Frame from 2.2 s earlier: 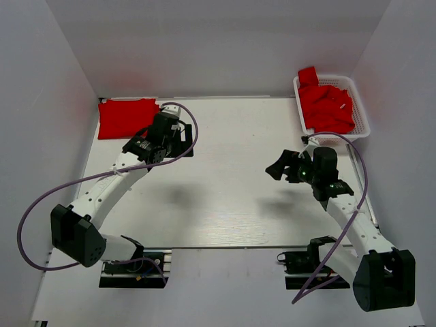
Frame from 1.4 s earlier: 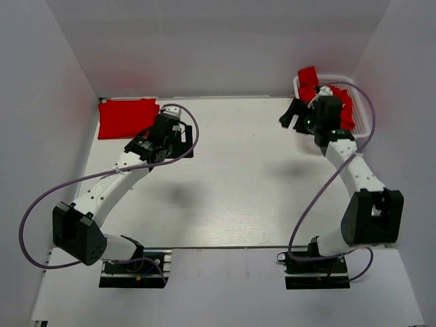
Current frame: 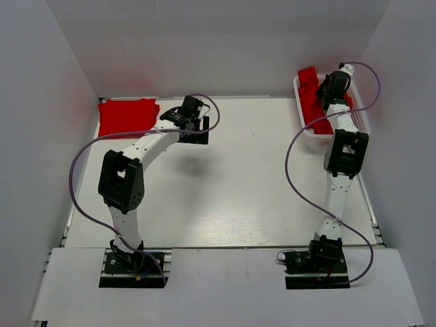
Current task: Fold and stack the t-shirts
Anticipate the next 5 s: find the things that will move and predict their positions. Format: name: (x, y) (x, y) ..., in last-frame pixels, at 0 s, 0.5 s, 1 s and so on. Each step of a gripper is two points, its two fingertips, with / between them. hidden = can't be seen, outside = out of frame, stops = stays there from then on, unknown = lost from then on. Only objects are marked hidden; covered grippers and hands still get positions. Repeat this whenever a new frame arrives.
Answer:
red t-shirt: (328, 110) (328, 95) (327, 75) (298, 81) (245, 113) (219, 172) stops
robot's left gripper: (181, 141)/(203, 142) (177, 139)/(199, 140) (166, 140)/(190, 139) (158, 147)/(182, 144) (147, 152)/(172, 148) (147, 159)/(172, 155) (154, 170)/(178, 167) (155, 186)/(179, 182) (160, 189)/(182, 185) (166, 198)/(178, 196) (176, 193)/(176, 193)
robot's right gripper: (320, 89)/(320, 89) (345, 48)/(345, 48) (356, 7)/(356, 7) outside (246, 42)/(246, 42) (223, 162)/(223, 162) (225, 163)/(238, 155) (242, 155)/(259, 147) (241, 162)/(258, 154) (236, 163)/(252, 156) (259, 172)/(279, 170)

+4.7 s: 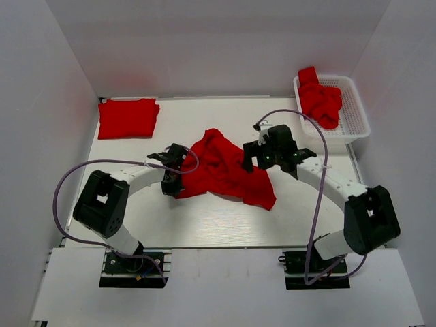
red t-shirt: (220, 172) (221, 170) (221, 170) (226, 161) (230, 153) (232, 141) (230, 133) (234, 162) (230, 163) (228, 159) (228, 159)
robot's left gripper: (176, 195)/(176, 195) (176, 189)/(176, 189) (176, 188)/(176, 188) (176, 174)/(176, 174) (149, 102)/(149, 102) (94, 82)/(94, 82) (29, 88)/(29, 88) (77, 74)/(77, 74) (135, 127)/(135, 127) (141, 154)/(141, 154) (127, 142)/(147, 135)
robot's right gripper: (242, 166)/(259, 160) (265, 188)/(286, 189) (263, 195)/(279, 197) (269, 183)/(269, 183) (308, 118)/(308, 118) (372, 88)/(372, 88) (432, 76)/(432, 76) (390, 55)/(390, 55) (295, 93)/(295, 93) (279, 90)/(279, 90) (268, 97)/(285, 91)

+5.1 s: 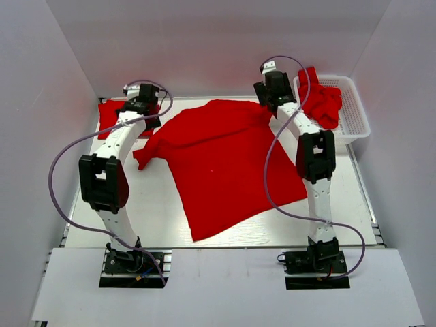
red t-shirt: (228, 159) (228, 159) (228, 158) (232, 165) (237, 171) (238, 174) (238, 172) (233, 159) (229, 142) stops
robot's left gripper: (128, 134)/(148, 128) (169, 111)/(188, 111) (176, 125)/(194, 126) (158, 158)/(177, 152) (175, 198)/(196, 195) (173, 159)/(194, 155) (177, 160)/(197, 158) (169, 136)/(187, 131) (171, 119)/(189, 116) (179, 114)/(199, 114) (223, 180)/(242, 192)
robot's right gripper: (268, 97)/(286, 91) (257, 139)/(276, 137) (258, 182)/(277, 183) (264, 164)/(283, 168) (267, 133)/(284, 133) (277, 146)/(296, 147) (278, 179)/(298, 182) (275, 155)/(294, 156) (273, 136)/(291, 136) (274, 127)/(294, 126) (287, 160)/(308, 163)

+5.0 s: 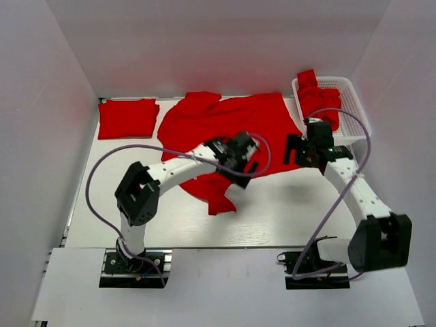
robot's left gripper: (223, 174)/(243, 185) (225, 199)/(243, 210) (225, 204)/(236, 211) (229, 205)/(229, 205) (214, 205)/(214, 205) (184, 222)/(207, 226) (186, 171)/(209, 170) (173, 153)/(192, 150) (169, 147)/(188, 142) (169, 138)/(188, 138) (166, 154)/(187, 150)
robot's right gripper: (285, 159)/(306, 162) (298, 170)/(320, 175) (300, 170)/(322, 175) (299, 170)/(322, 176) (298, 171)/(320, 176) (295, 172)/(317, 176) (282, 166)/(302, 168) (274, 160)/(292, 163) (276, 167)/(295, 171) (270, 176)/(288, 180) (278, 150)/(299, 155)

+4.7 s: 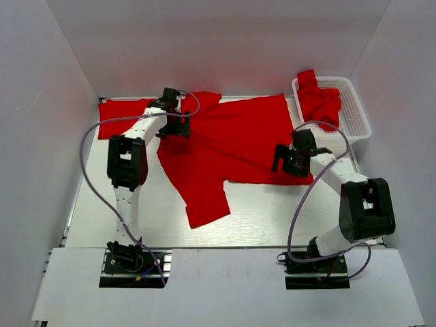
red t-shirt: (227, 147) (227, 147) (227, 147) (227, 148) (223, 153) (222, 155) (222, 155) (222, 155) (223, 154) (224, 151) (225, 146)
robot's left gripper: (167, 138)/(186, 138) (174, 197)/(195, 194) (182, 226)/(202, 227) (190, 228)/(192, 228) (176, 243)/(176, 243) (175, 239)/(175, 239) (176, 238)/(176, 238) (179, 235)/(179, 235) (183, 232)/(183, 232) (198, 190)/(198, 190) (185, 159)/(185, 159)
robot's right gripper: (272, 170)/(291, 174) (283, 153)/(304, 158) (289, 160)/(310, 166) (291, 166)/(312, 173) (292, 177)/(313, 185) (295, 184)/(314, 193) (296, 182)/(313, 191) (306, 187)/(306, 187) (304, 192)/(304, 192) (306, 181)/(306, 181) (307, 167)/(307, 167)

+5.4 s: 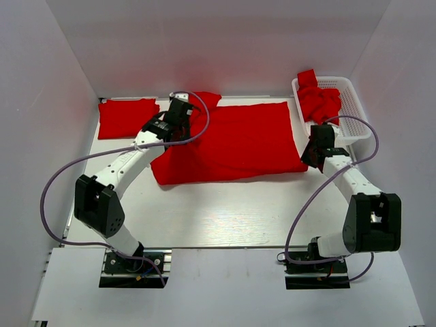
red t-shirt: (224, 142) (224, 138) (224, 136) (223, 135) (223, 135) (223, 135) (223, 143) (222, 165) (221, 174) stops
robot's left gripper: (183, 138)/(183, 138) (174, 123)/(174, 123) (172, 115)/(172, 115) (165, 121)/(184, 122) (162, 108)/(183, 108) (163, 151)/(183, 149) (164, 172)/(183, 168) (156, 214)/(176, 206) (165, 149)/(186, 150) (171, 159)/(188, 165) (171, 163)/(184, 168)
robot's right gripper: (308, 160)/(308, 160) (307, 152)/(307, 152) (305, 145)/(305, 145) (299, 139)/(301, 139) (281, 136)/(300, 139) (273, 146)/(292, 148) (268, 158)/(287, 161) (272, 191)/(291, 196) (267, 176)/(285, 176) stops

